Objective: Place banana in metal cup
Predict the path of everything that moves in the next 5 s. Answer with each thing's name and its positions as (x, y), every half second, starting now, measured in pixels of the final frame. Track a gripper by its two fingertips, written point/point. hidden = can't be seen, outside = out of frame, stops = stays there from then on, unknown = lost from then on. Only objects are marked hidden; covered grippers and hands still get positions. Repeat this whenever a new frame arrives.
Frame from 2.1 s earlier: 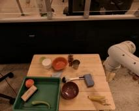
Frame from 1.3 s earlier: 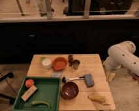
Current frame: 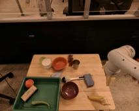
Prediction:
yellow banana: (97, 98) (97, 98) (97, 98) (97, 98) (97, 98) (97, 98) (97, 98) (96, 98) (96, 99) (97, 98) (96, 95)
robot's right gripper: (108, 85)/(103, 69) (107, 90)/(102, 74) (105, 95)/(100, 78) (104, 98)/(99, 82) (102, 103)/(97, 86) (101, 106)/(97, 89) (101, 106)/(97, 90) (100, 106)/(97, 91) (102, 105)/(100, 94) (101, 99)/(100, 95) (100, 95)/(100, 94)

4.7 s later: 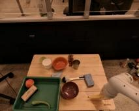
yellow banana: (97, 97) (96, 93) (94, 89) (92, 85) (88, 81) (85, 77) (82, 74) (80, 70) (78, 68) (76, 67) (74, 67)
robot's right gripper: (101, 97)/(101, 95) (100, 93)/(100, 92) (99, 89)/(98, 88) (97, 85)/(96, 84) (94, 80)/(93, 78) (90, 76)/(89, 74) (87, 73)/(86, 71) (85, 69)/(85, 68) (83, 67)/(82, 66) (81, 66)/(80, 65) (78, 66)/(78, 64)

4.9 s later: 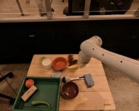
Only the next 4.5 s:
yellow banana: (74, 67) (72, 67) (70, 68) (69, 66) (72, 63) (72, 61) (73, 60) (75, 60) stops
robot's right gripper: (79, 66)/(78, 64) (76, 67)/(76, 65) (74, 68)/(73, 66) (72, 67)/(72, 65) (76, 62)/(76, 61) (75, 60)/(75, 59) (76, 60)/(76, 59) (78, 60)/(78, 58) (80, 62)/(79, 57) (80, 64)/(79, 53)

